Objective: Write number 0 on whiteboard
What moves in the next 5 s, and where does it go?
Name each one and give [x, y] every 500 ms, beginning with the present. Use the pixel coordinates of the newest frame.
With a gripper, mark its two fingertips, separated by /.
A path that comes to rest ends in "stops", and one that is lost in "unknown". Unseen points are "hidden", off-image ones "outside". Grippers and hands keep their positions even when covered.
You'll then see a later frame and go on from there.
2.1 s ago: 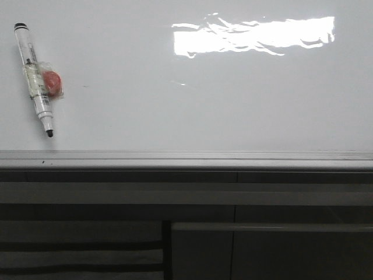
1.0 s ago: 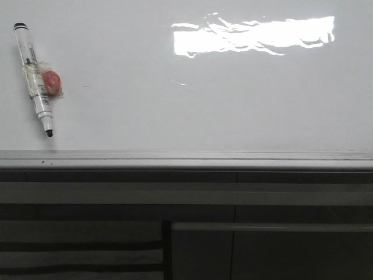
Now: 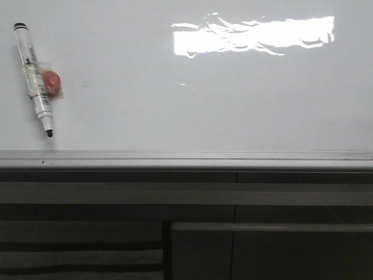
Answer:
white marker with taped red magnet: [36, 80] [36, 80] [36, 80] [36, 80] [36, 80] [34, 80] [42, 76] [112, 74] [196, 74] [247, 72] [251, 67]
left gripper: outside outside outside [29, 94]/[7, 82] [40, 96]/[21, 82] [59, 99]/[44, 82] [63, 104]/[58, 82] [107, 112]/[103, 87] [167, 119]/[160, 93] [204, 121]/[196, 93] [209, 116]/[200, 86]

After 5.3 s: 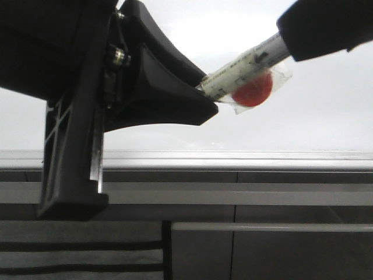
white marker with taped red magnet: [254, 64] [258, 80] [271, 67] [271, 68] [270, 68] [271, 63] [286, 24] [325, 2] [312, 8] [289, 8] [261, 23]
left gripper: [211, 113]/[202, 82] [216, 126]/[208, 97] [228, 117]/[219, 85] [228, 118]/[220, 86] [227, 117]/[219, 86] [209, 111]/[194, 61] [135, 34]/[119, 11] [90, 10]/[73, 0] outside outside outside
right gripper: [290, 48]/[282, 29] [290, 51]/[283, 32] [295, 56]/[287, 37] [302, 49]/[294, 32] [300, 49]/[293, 32] [302, 46]/[295, 29] [318, 9]/[311, 6] outside [339, 0]/[333, 0] [316, 0]/[311, 0] [276, 14]/[272, 5]

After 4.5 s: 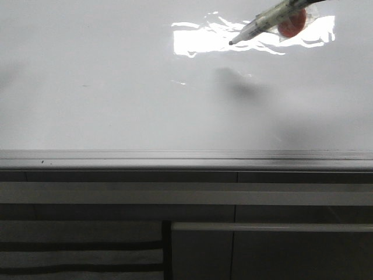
white marker with taped red magnet: [289, 8] [261, 23] [262, 49] [263, 76] [267, 93] [277, 51] [273, 23] [286, 8] [307, 45] [277, 97] [211, 65]
left gripper: outside outside outside outside outside outside outside outside outside [155, 109]/[148, 75] [174, 117]/[167, 87]
right gripper: [316, 0]/[311, 0] [276, 14]/[272, 5] [277, 42]/[273, 32] [279, 69]/[275, 60] [285, 88]/[280, 78] [296, 44]/[291, 33] [291, 15]/[287, 5] outside outside [312, 78]/[300, 54] [238, 46]/[226, 28]

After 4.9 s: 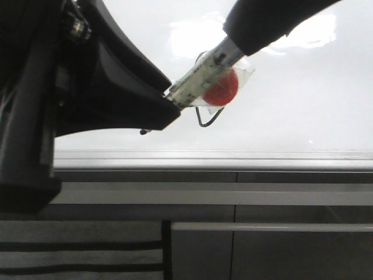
white marker with taped red magnet: [213, 66] [203, 60] [169, 58] [135, 56] [96, 54] [70, 66] [68, 87] [65, 92] [61, 93] stops
left gripper: [173, 118]/[167, 89] [178, 112]/[168, 79] [153, 107]/[139, 71] [129, 102]/[109, 64] [100, 95]/[82, 43] [80, 99]/[66, 45] [80, 116]/[74, 64] [77, 120]/[73, 68] [73, 121]/[69, 68] [77, 123]/[69, 73] [73, 111]/[51, 55]
right gripper: [240, 47]/[227, 30] [231, 40]/[219, 22] outside outside outside outside outside outside outside outside outside

